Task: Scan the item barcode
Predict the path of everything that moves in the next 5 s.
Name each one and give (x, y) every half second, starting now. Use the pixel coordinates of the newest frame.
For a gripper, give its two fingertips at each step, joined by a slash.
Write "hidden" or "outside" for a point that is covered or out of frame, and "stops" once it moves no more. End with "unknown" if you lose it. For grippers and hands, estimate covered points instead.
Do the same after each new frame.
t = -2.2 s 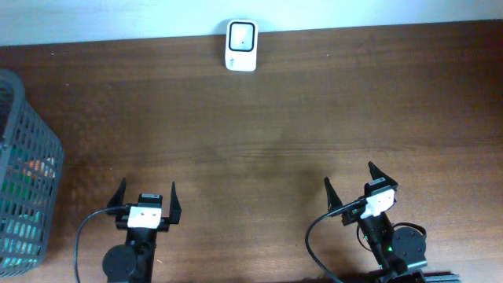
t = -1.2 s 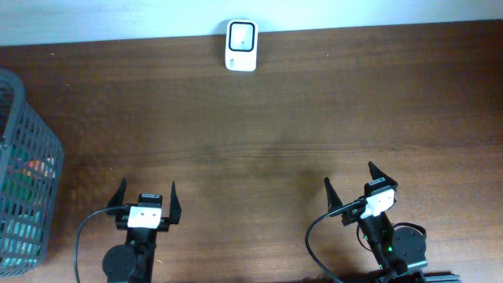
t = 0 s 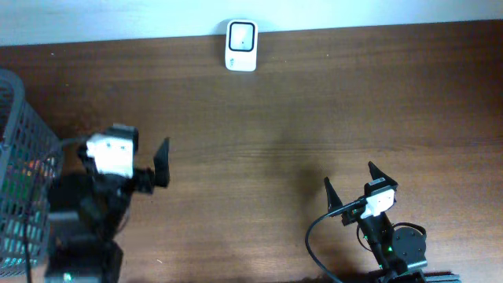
green-lidded jar: (17, 187) hidden hidden hidden hidden (18, 188) (20, 190) hidden (254, 126) (297, 149) (295, 144)
robot's left gripper: (115, 132)/(166, 141) (102, 81)/(155, 87) (100, 69)/(153, 76) (53, 59)/(108, 53) outside outside/(24, 164) (9, 187)/(26, 165) (60, 79)/(92, 66) (252, 116)/(274, 120) (283, 136)/(316, 149) (25, 59)/(75, 35)

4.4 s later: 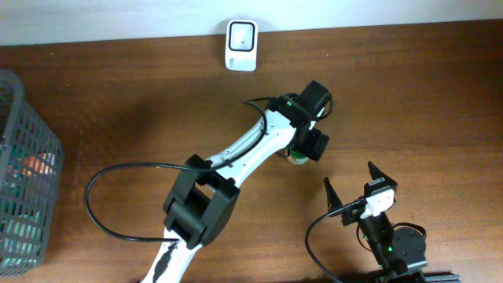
small orange packet: (39, 164) hidden (39, 164) (58, 138) (77, 111) (96, 85) (196, 122) (255, 144) stops
robot's left gripper: (287, 139)/(320, 152) (115, 38)/(164, 28) outside (27, 180)/(42, 155) (15, 150)/(19, 144) (89, 75)/(96, 72) (246, 133)/(253, 134) (223, 117)/(258, 120) outside/(3, 74) outside/(5, 198) (6, 249)/(20, 220)

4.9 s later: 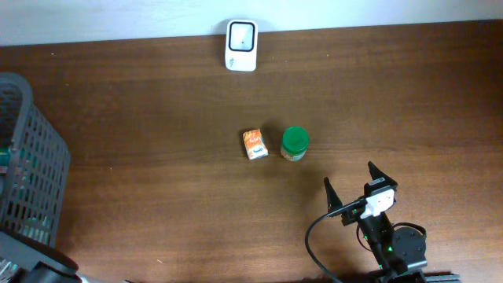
light teal wipes packet: (28, 237) (31, 237) (33, 237) (33, 237) (36, 236) (36, 236) (36, 236) (36, 236) (37, 236) (37, 224) (25, 147)
green 3M gloves package: (15, 185) (16, 186) (16, 186) (16, 186) (16, 186) (16, 186) (16, 186) (18, 187) (18, 187) (19, 189) (21, 193)
robot's left gripper: (7, 249)/(21, 219) (17, 250)/(29, 227) outside (27, 246)/(41, 215) (30, 229)/(30, 229) (18, 230)/(30, 201) (39, 235)/(40, 233) outside (41, 243)/(47, 231) (2, 209)/(2, 209) outside

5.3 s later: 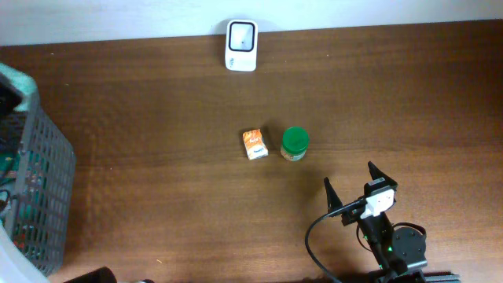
light teal wipes packet: (16, 85) (162, 133) (200, 145) stops
green 3M gloves package: (22, 197) (22, 197) hidden (22, 197) (22, 197) (23, 196) (25, 190) (10, 167) (29, 122) (93, 122) (164, 141)
robot's left gripper: outside (197, 127)/(197, 127) (77, 71)/(118, 55) outside outside outside/(17, 184) (15, 201)/(43, 185) (29, 190)/(29, 190) outside (138, 115)/(138, 115) (153, 139)/(153, 139)

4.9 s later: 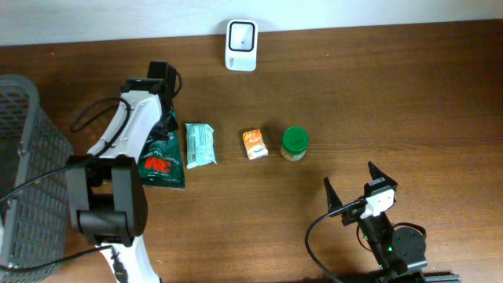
green-lidded jar: (295, 144) (295, 144) (295, 144) (295, 144) (295, 144) (295, 144) (295, 144) (295, 144) (297, 144) (307, 145) (308, 145)
light teal wipes packet: (200, 145) (222, 147) (222, 147) (222, 147) (222, 147) (222, 147) (222, 147) (222, 147) (222, 147) hidden (222, 147)
green 3M gloves package: (159, 138) (189, 157) (187, 165) (186, 169) stops
white tube with gold cap: hidden hidden hidden hidden hidden hidden (19, 154) (61, 98) (237, 143) (281, 154) (281, 155)
robot's left gripper: (150, 138)/(150, 138) (162, 148)/(197, 140) (24, 81)/(64, 54) outside outside/(0, 216) outside outside (67, 100)/(67, 100) (239, 152)/(239, 152) (254, 151)/(290, 154) (143, 109)/(177, 105)

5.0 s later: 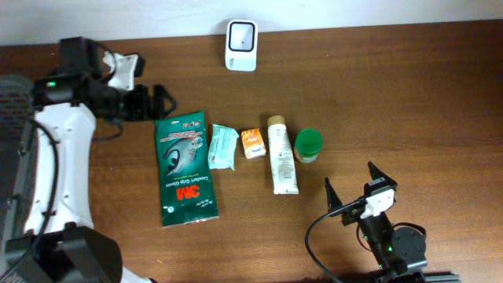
green-lidded jar: (308, 145) (308, 145) (308, 145) (307, 145) (305, 145) (308, 143) (314, 142) (319, 147) (322, 149) (324, 151) (316, 135)
robot's left gripper: (143, 109)/(177, 105) (106, 105)/(143, 107) stops
robot's right gripper: (327, 180)/(366, 165) (326, 178)/(363, 160) (301, 126)/(333, 120) (298, 134)/(323, 144) (294, 131)/(321, 140) (301, 144)/(316, 148) (307, 144)/(313, 130) (307, 143)/(334, 124) (309, 139)/(345, 149) (314, 145)/(338, 152) (310, 136)/(324, 124)

